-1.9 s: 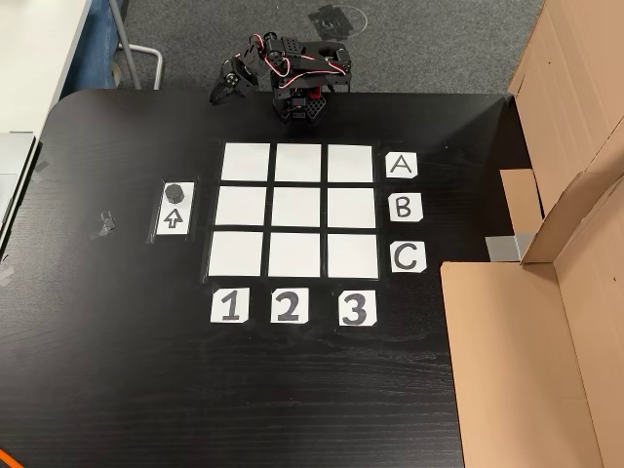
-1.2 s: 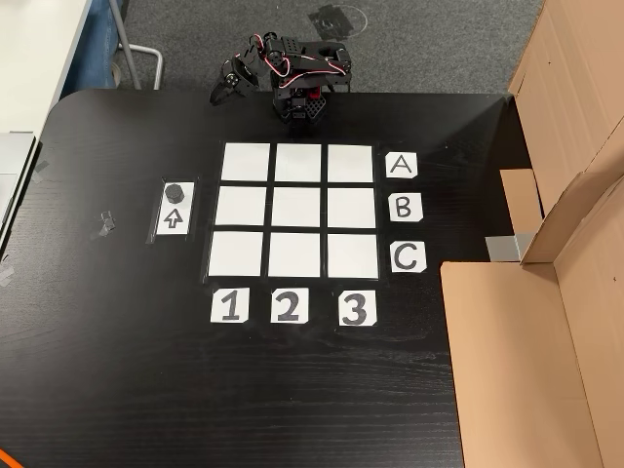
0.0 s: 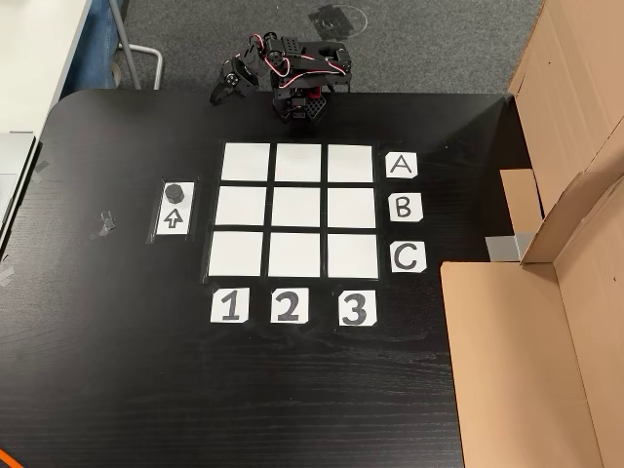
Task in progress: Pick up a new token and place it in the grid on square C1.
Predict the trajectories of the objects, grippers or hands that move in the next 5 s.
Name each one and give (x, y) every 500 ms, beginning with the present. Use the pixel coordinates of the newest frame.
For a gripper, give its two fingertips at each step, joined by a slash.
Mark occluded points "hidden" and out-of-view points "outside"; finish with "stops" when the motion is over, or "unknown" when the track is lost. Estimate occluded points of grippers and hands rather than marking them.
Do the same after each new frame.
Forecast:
gripper: (211, 103)/(211, 103) (211, 103)/(211, 103) (202, 94)/(202, 94) (188, 96)/(177, 90) (175, 107)/(158, 103) (159, 116)/(136, 112) (171, 148)/(143, 151) (187, 161)/(153, 170) (180, 159)/(139, 168) (190, 171)/(147, 186) (196, 177)/(154, 195)

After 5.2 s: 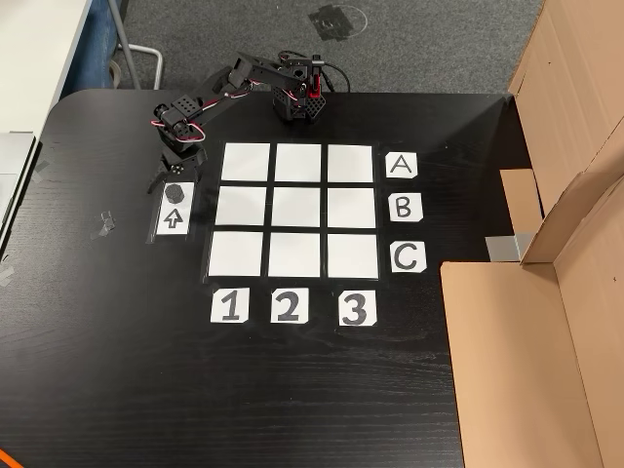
dark octagonal token: (175, 193) (175, 193) (179, 192) (183, 188) (187, 182) (190, 177) (190, 173) (188, 171) (185, 168) stops
gripper: (196, 178)/(155, 197) (201, 179)/(161, 199) (200, 180)/(171, 192) (199, 180)/(168, 192) (200, 183)/(167, 199) (201, 185)/(196, 188) (202, 185)/(181, 196) (200, 178)/(158, 197) (195, 169)/(149, 185) (191, 164)/(145, 177) (193, 167)/(161, 176)

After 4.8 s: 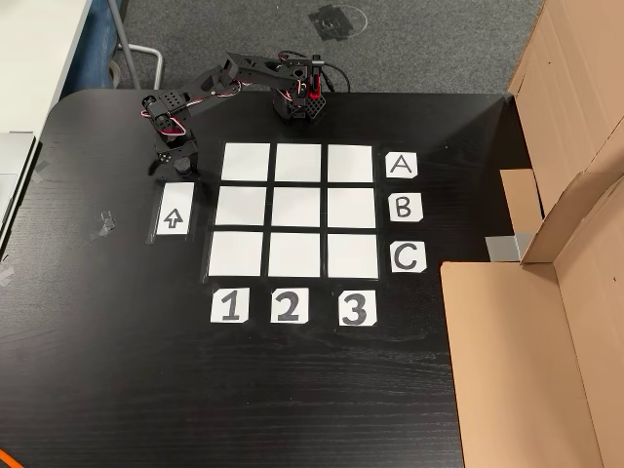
dark octagonal token: (182, 167) (181, 166) (177, 164) (175, 162) (171, 159) (172, 160) (186, 171) (198, 186) (208, 206) (218, 223) (227, 235)
gripper: (193, 166)/(156, 177) (193, 166)/(163, 174) (187, 165)/(172, 168) (185, 166)/(173, 168) (178, 161)/(165, 163) (180, 165)/(166, 168) (199, 176)/(186, 181) (203, 193)/(190, 198) (210, 212)/(198, 217) (224, 229)/(213, 235) (232, 236)/(222, 243)

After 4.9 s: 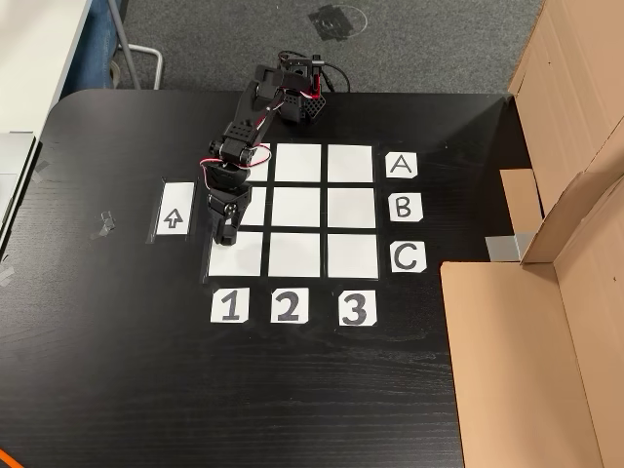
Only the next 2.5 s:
dark octagonal token: (227, 232) (226, 247) (226, 253) stops
gripper: (232, 235)/(222, 242) (232, 238)/(219, 247) (232, 236)/(206, 253) (205, 210)/(172, 218) (170, 157)/(134, 151) (164, 110)/(128, 94)

